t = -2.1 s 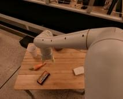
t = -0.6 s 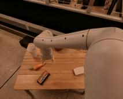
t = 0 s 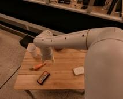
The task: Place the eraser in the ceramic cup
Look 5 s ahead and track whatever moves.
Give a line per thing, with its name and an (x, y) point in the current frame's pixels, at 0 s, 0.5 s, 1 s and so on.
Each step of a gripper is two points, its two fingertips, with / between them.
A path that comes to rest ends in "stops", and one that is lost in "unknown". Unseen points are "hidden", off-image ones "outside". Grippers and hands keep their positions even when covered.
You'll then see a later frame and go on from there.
robot's right gripper: (43, 65)/(55, 64) (43, 65)/(55, 64) (43, 65)/(55, 64) (43, 65)/(55, 64) (47, 61)/(59, 61) (53, 61)/(64, 62) (59, 65)/(71, 67) (65, 71)/(77, 74) (68, 71)/(80, 75) (69, 69)/(79, 73) (71, 67)/(81, 72)

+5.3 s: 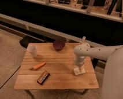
white rectangular eraser: (79, 71) (79, 71) (79, 71) (79, 71) (79, 71) (78, 71) (76, 70) (72, 66) (65, 62) (59, 59) (52, 55)
robot's right gripper: (73, 68)/(82, 74) (73, 69)/(82, 75) (74, 69)/(82, 75) (75, 69)/(82, 76) (75, 69)/(82, 76) (74, 69)/(78, 73) (75, 71)/(75, 72) (70, 66)/(70, 67) (64, 62)/(65, 62) (59, 60)/(59, 60) (51, 56)/(52, 56)

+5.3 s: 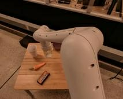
white rectangular eraser: (48, 53) (45, 53) (42, 50) (39, 48) (37, 49) (33, 48) (31, 46) (31, 46) (31, 47) stops
robot's right gripper: (49, 54)/(50, 54) (46, 54)/(46, 54) (43, 49)/(44, 49) (39, 48)/(40, 48) (37, 50)/(38, 50) (33, 49)/(34, 48) (31, 47)/(31, 47) (31, 47)/(32, 46) (32, 47)/(34, 46) (30, 50)/(36, 44) (30, 50)/(36, 44)

